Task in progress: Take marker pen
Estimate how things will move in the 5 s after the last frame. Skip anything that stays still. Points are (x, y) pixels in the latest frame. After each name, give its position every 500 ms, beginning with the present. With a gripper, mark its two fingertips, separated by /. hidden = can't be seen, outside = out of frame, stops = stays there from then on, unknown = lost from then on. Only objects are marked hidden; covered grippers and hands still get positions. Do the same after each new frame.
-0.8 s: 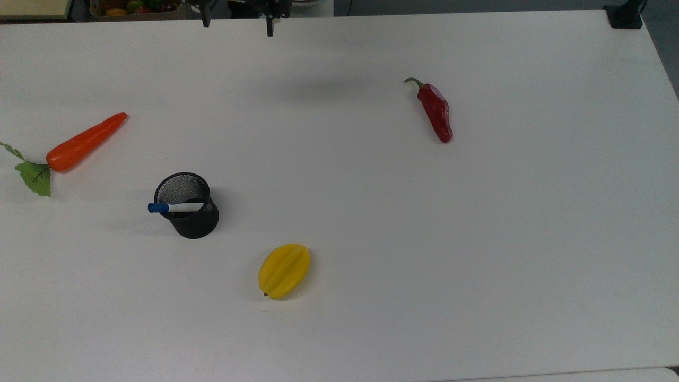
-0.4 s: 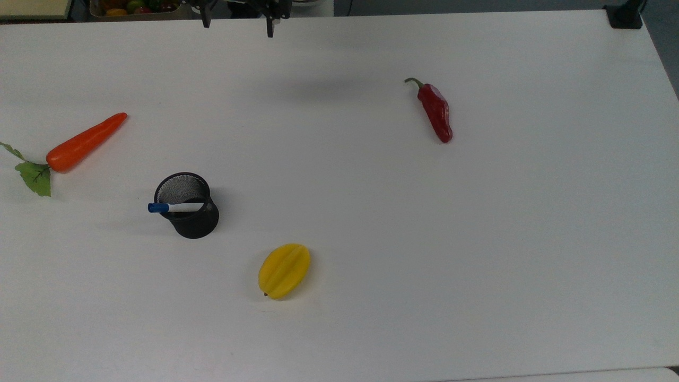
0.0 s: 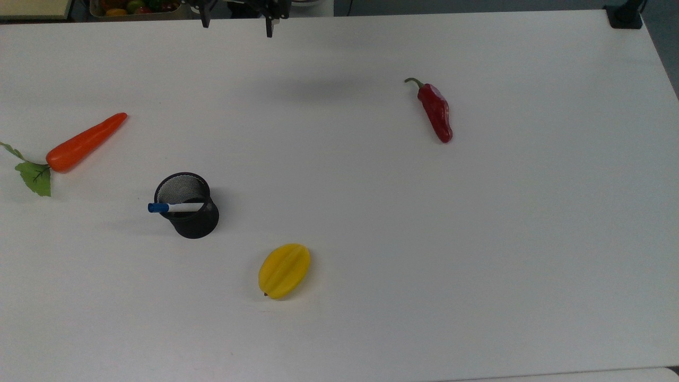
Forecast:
white marker pen with blue cap: (178, 208) (178, 208) (178, 208) (178, 208) (178, 208) (179, 208) (181, 210) (185, 211) (183, 211) (163, 198) (190, 182)
gripper: (210, 26)/(267, 35) (174, 31)/(229, 44) (138, 78)/(191, 95) (123, 134)/(168, 160) (134, 183)/(173, 208) (145, 206)/(167, 219) (150, 211)/(168, 221) (163, 217)/(174, 223) (161, 218)/(170, 223) (135, 200)/(144, 205) (122, 172)/(131, 177)

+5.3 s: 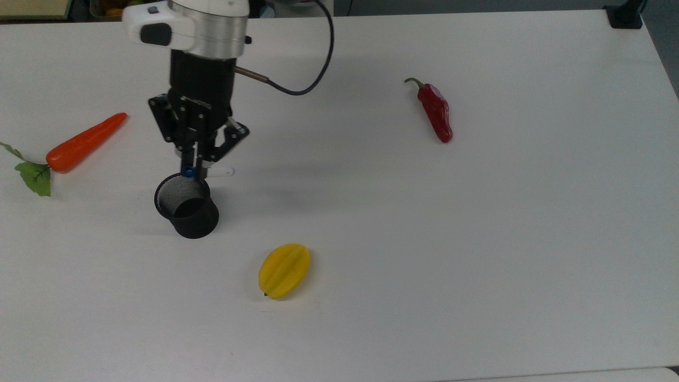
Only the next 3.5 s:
white marker pen with blue cap: (210, 172) (292, 154) (322, 137) (329, 142) (329, 152) stops
gripper: (186, 175)/(197, 180) (274, 165)/(285, 169) (312, 153)/(322, 155) (324, 160)/(333, 162) (315, 160)/(346, 165) (302, 142)/(349, 148) (270, 67)/(324, 70) (224, 14)/(282, 20)

